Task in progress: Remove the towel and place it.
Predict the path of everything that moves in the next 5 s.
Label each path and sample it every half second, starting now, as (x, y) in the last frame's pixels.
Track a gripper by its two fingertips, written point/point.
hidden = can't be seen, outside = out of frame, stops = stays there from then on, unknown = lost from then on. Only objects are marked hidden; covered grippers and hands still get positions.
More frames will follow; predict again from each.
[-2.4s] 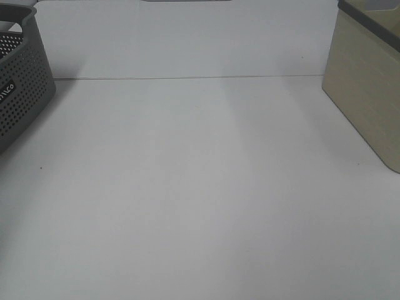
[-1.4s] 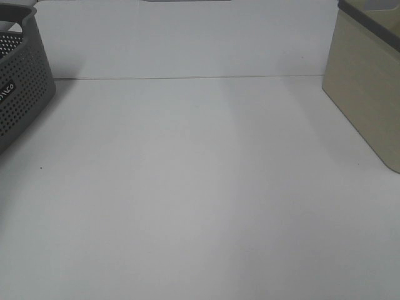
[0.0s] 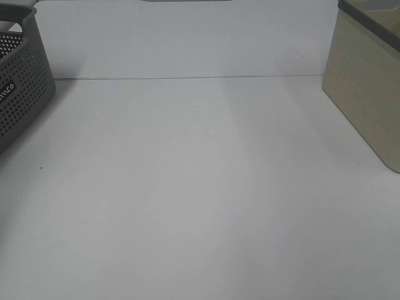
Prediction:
blue towel: hidden (2, 54) (1, 52) (14, 58) (28, 64) (41, 69) (56, 75) (61, 77) (61, 79) (59, 82) (60, 83)
right gripper: outside outside outside outside outside (273, 118)/(289, 80) (209, 100)/(217, 72) (136, 91)/(144, 65) (86, 131)/(99, 97) (72, 125)/(83, 110) (74, 119)/(78, 114)

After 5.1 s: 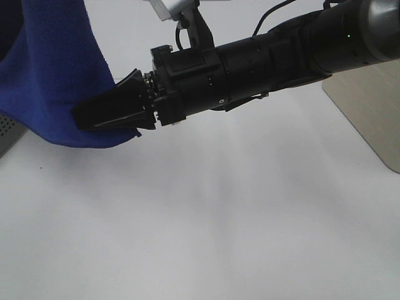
blue towel: (60, 83) (65, 68) (91, 31) (153, 49) (206, 63) (194, 56) (182, 49) (185, 47) (206, 49) (210, 48) (203, 50)
right gripper: (74, 119)/(77, 115) (108, 104)/(110, 100) (233, 2)/(235, 1) outside outside outside outside outside outside outside outside

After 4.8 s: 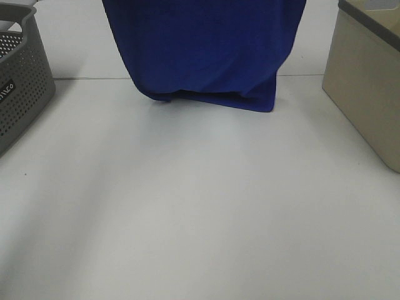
blue towel: (206, 47) (192, 55) (165, 64) (172, 78) (196, 145) (188, 204) (186, 218) stops
right gripper: outside outside outside (319, 14)/(324, 14) (329, 121)/(334, 123) (351, 264)/(357, 266) outside outside outside outside outside

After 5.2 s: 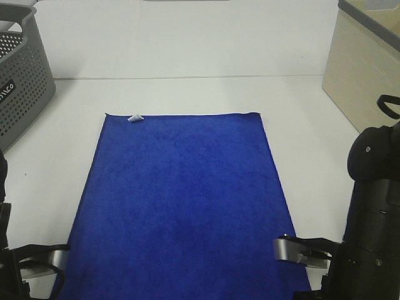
left gripper: outside outside outside outside outside (55, 192)/(15, 182) (63, 140)/(24, 141) (79, 123)/(45, 128) (98, 115)/(68, 120) (112, 124)/(81, 130) (115, 123)/(84, 127)
right gripper: outside outside outside outside (304, 269)/(338, 259) (298, 137)/(340, 135) (290, 89)/(328, 96) (280, 92)/(313, 101) (269, 106)/(300, 113) (264, 114)/(294, 120) (263, 120)/(292, 124)

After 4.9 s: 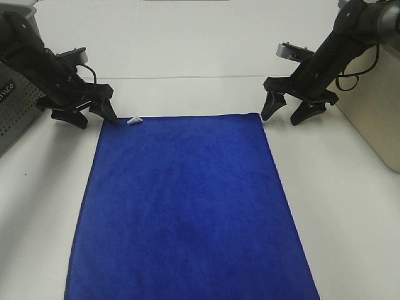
blue towel: (188, 219) (188, 219) (188, 219) (188, 219) (189, 219) (188, 218) (188, 213) (188, 200) (188, 194) (186, 193) (185, 192)
left gripper: (114, 122)/(84, 127) (117, 123)/(86, 128) (137, 127)/(107, 129) (138, 129)/(120, 130) (140, 130)/(133, 131) (140, 128)/(135, 129) (141, 111)/(137, 111) (145, 78)/(140, 80) (146, 66)/(141, 68) (148, 65)/(144, 69) (150, 65)/(146, 69)
right gripper: (264, 119)/(294, 124) (251, 122)/(280, 122) (226, 122)/(258, 122) (230, 124)/(249, 123) (234, 126)/(241, 125) (241, 125)/(245, 124) (247, 111)/(251, 109) (244, 77)/(249, 75) (238, 61)/(243, 61) (231, 61)/(234, 62) (223, 60)/(226, 63)

